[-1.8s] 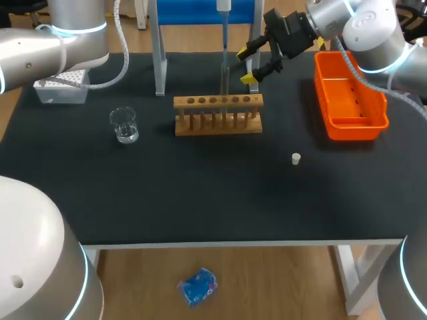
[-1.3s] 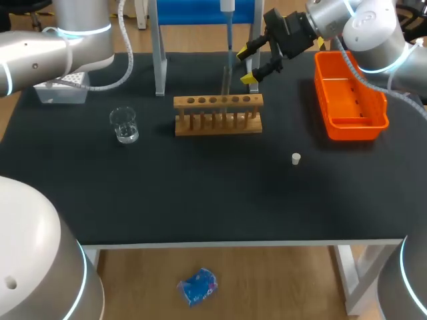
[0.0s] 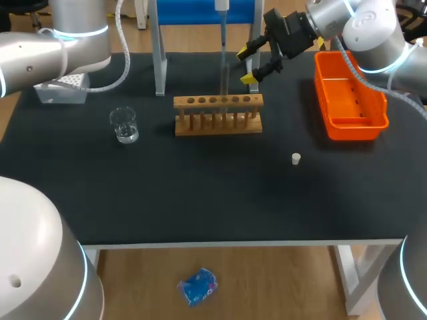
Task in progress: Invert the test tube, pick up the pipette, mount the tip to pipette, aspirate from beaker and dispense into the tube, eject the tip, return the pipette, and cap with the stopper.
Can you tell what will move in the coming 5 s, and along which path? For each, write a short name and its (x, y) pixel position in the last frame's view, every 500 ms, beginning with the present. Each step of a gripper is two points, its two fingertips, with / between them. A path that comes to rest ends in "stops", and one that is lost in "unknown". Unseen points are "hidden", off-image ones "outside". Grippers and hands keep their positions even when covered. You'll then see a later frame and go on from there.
white and blue pipette: (222, 6) (222, 9) (223, 12) (223, 15) (224, 19) (224, 22) (226, 25) stops
robot's left gripper: outside outside outside outside outside outside outside/(232, 2) stops

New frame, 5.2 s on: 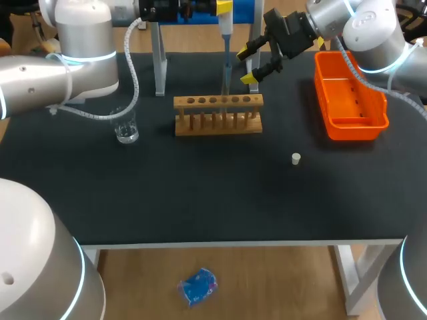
robot's right gripper: (240, 81)/(236, 60) (240, 81)/(236, 60) (240, 81)/(236, 60) (240, 81)/(236, 60) (240, 81)/(236, 60) (240, 81)/(236, 60) (245, 68)/(241, 47) (269, 14)/outside outside outside outside

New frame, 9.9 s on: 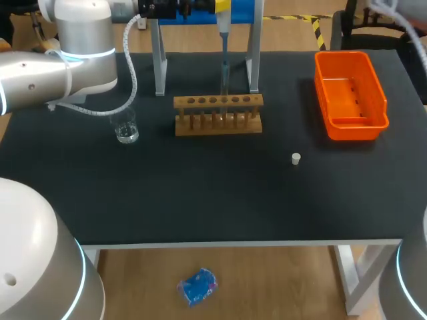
white and blue pipette: (224, 23) (224, 23) (224, 23) (224, 23) (224, 23) (224, 23) (224, 23) (224, 22) (223, 19) (224, 15) (226, 10)
robot's left gripper: outside/(231, 1) outside/(231, 1) outside/(231, 1) outside/(231, 1) outside/(231, 1) outside/(231, 1) outside/(231, 1) outside outside outside outside
robot's right gripper: outside outside (275, 52)/(266, 31) (275, 56)/(267, 35) (259, 74)/(255, 51) (249, 87)/(246, 66) stops

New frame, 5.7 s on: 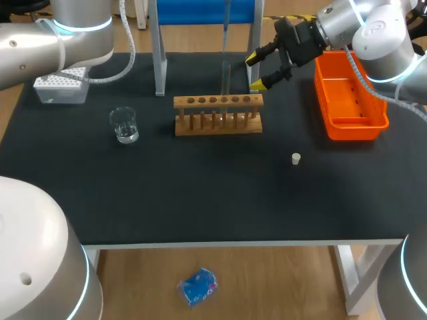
white and blue pipette: (228, 3) (236, 2) (247, 8) (250, 28) (251, 34) (248, 69) (240, 97) (239, 101) (238, 105) stops
robot's left gripper: outside outside outside (264, 4)/(264, 12) (263, 5)/(263, 13) (260, 44)/(259, 53) (248, 79)/(248, 87) (246, 91)/(246, 99) stops
robot's right gripper: (249, 88)/(245, 66) (249, 88)/(245, 66) (249, 89)/(244, 67) (268, 98)/(257, 73) (270, 101)/(259, 75) (276, 118)/(265, 94) (269, 134)/(258, 107) (257, 137)/(248, 109) (249, 132)/(241, 104) (238, 126)/(232, 99) (232, 120)/(227, 101)

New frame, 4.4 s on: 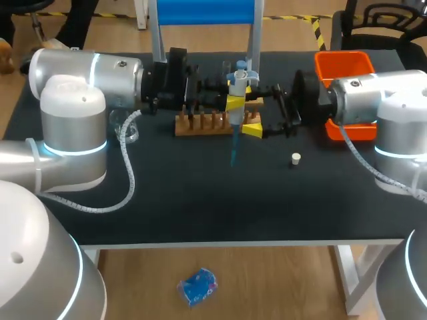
white and blue pipette: (237, 108) (237, 108) (237, 107) (240, 107) (245, 106) (295, 92) (345, 77) (386, 59) (380, 47) (378, 43) (378, 43)
robot's left gripper: (245, 91)/(245, 99) (245, 91)/(245, 98) (245, 90)/(245, 98) (245, 90)/(245, 98) (239, 75)/(241, 100) (236, 71)/(240, 102) (236, 71)/(240, 102) (236, 71)/(240, 102) (236, 71)/(240, 102) (236, 71)/(240, 102) (252, 39)/(255, 73)
robot's right gripper: (240, 128)/(233, 99) (233, 122)/(227, 100) (227, 116)/(223, 102) (226, 113)/(223, 105) (233, 113)/(231, 105) (277, 106)/(276, 98) (334, 77)/(333, 69) (377, 60)/(377, 53) (369, 47)/(369, 41) (367, 43)/(366, 37) (367, 43)/(366, 37)

